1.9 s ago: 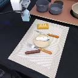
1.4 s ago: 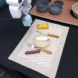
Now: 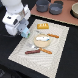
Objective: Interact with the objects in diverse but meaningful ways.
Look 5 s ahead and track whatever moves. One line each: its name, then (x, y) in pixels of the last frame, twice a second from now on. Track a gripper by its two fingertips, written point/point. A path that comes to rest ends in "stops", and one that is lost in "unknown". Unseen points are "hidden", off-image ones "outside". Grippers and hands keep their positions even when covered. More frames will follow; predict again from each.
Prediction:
gripper: (22, 31)/(24, 28) (24, 29)/(26, 27) (28, 20)/(31, 17) (36, 7)/(37, 5) (41, 1)/outside outside outside outside (52, 2)/(54, 1) (51, 6)/(53, 4) (50, 9)/(52, 7)

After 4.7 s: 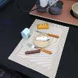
gray frying pan: (56, 8) (56, 8) (56, 8) (56, 8) (56, 8) (56, 9) (58, 10) (59, 10) (62, 8) (65, 6) (64, 8)
gripper: (51, 7)/(53, 6) (51, 9)/(53, 8) (53, 9)/(56, 8) (53, 11)/(55, 9) (52, 12)/(55, 11) (52, 12)/(55, 11) (52, 12)/(55, 10) (53, 11)/(55, 10) (55, 9)/(58, 7) (57, 5)/(61, 4) (55, 8)/(59, 7)

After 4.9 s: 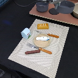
gray frying pan: (65, 7) (60, 12) (55, 17) (52, 15) (46, 15) (41, 15) (36, 15) (31, 16) (30, 17) (29, 17) (28, 19)
gripper: (56, 7)/(60, 6) (50, 14)/(55, 13) (45, 16)/(50, 15) (42, 14)/(47, 13) (37, 11)/(41, 11) (31, 11)/(35, 11) (26, 15)/(30, 14) (23, 17)/(26, 16) (21, 16)/(23, 15) (23, 20)/(25, 18) (24, 23)/(26, 21)

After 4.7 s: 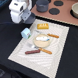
gray frying pan: (28, 17) (28, 20) (28, 21) (28, 22) stops
gripper: (24, 21)/(25, 19) (24, 24)/(26, 22) (24, 25)/(26, 23) (25, 18)/(27, 16) (26, 7)/(27, 5) outside outside outside outside outside outside

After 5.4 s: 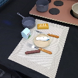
gray deep pot: (42, 5) (42, 5) (42, 5) (42, 5) (42, 5) (43, 5) (44, 5) (44, 5) (45, 2) (46, 1) (49, 2)
gripper: outside outside (37, 0)/outside (37, 2)/(40, 1) (37, 3)/(40, 3) (37, 3)/(40, 3) (37, 4)/(40, 3) (37, 3)/(40, 3) outside outside outside

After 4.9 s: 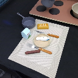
gray deep pot: (48, 2) (52, 4) (56, 6) (59, 8) (58, 8) (57, 8) stops
gripper: outside outside (52, 1)/(55, 0) (52, 3)/(55, 3) (50, 5)/(53, 5) (50, 6)/(53, 5) (50, 6)/(52, 5) (50, 6)/(53, 5) outside outside outside

